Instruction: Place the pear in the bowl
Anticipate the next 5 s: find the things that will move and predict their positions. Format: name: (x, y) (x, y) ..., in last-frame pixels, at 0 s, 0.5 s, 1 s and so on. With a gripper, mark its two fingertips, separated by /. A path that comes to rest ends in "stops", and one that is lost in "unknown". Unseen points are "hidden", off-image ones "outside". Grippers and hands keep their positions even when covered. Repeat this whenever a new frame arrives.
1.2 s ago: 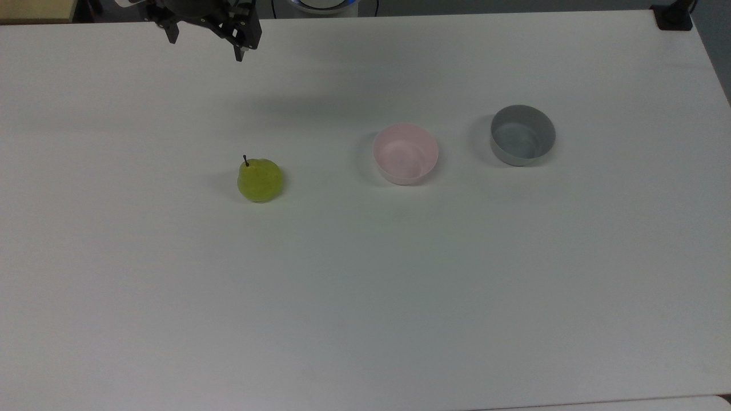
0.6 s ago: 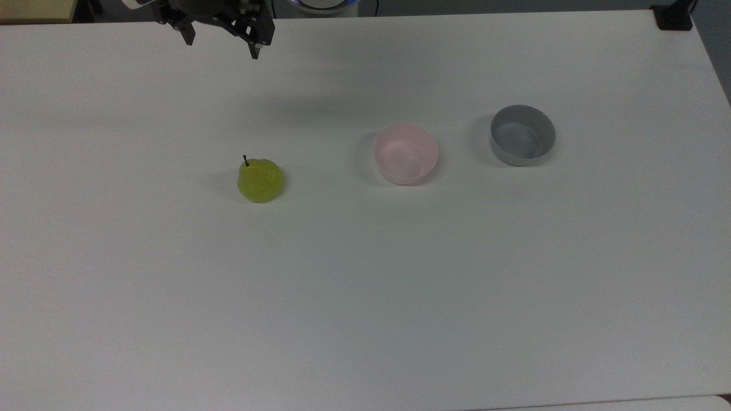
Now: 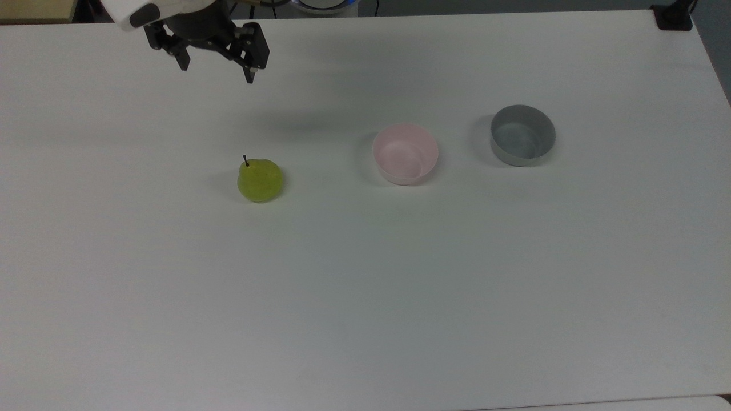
green pear: (260, 180) (260, 180) (260, 180) (262, 180) (255, 174) (235, 144) (250, 106) (360, 112) (416, 117) (408, 137) (409, 151)
gripper: (189, 63)/(248, 76) (195, 108)/(253, 114) (217, 156)/(269, 159) (233, 174)/(282, 174) (238, 177)/(280, 177) (206, 141)/(254, 144) (209, 101)/(261, 105) (343, 111)/(392, 108) (395, 120)/(440, 114) (388, 140)/(430, 135) (386, 153)/(427, 148)

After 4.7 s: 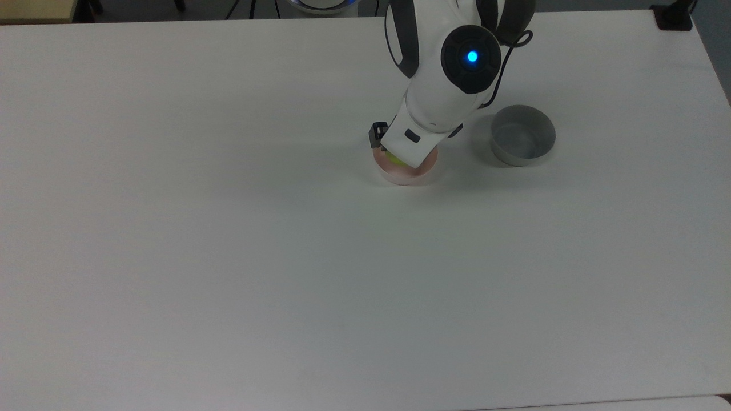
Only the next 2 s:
gripper: (387, 146)/(428, 141) (389, 156)/(433, 150) (386, 153)/(434, 147) (347, 97)/(403, 93) (268, 68)/(328, 70)

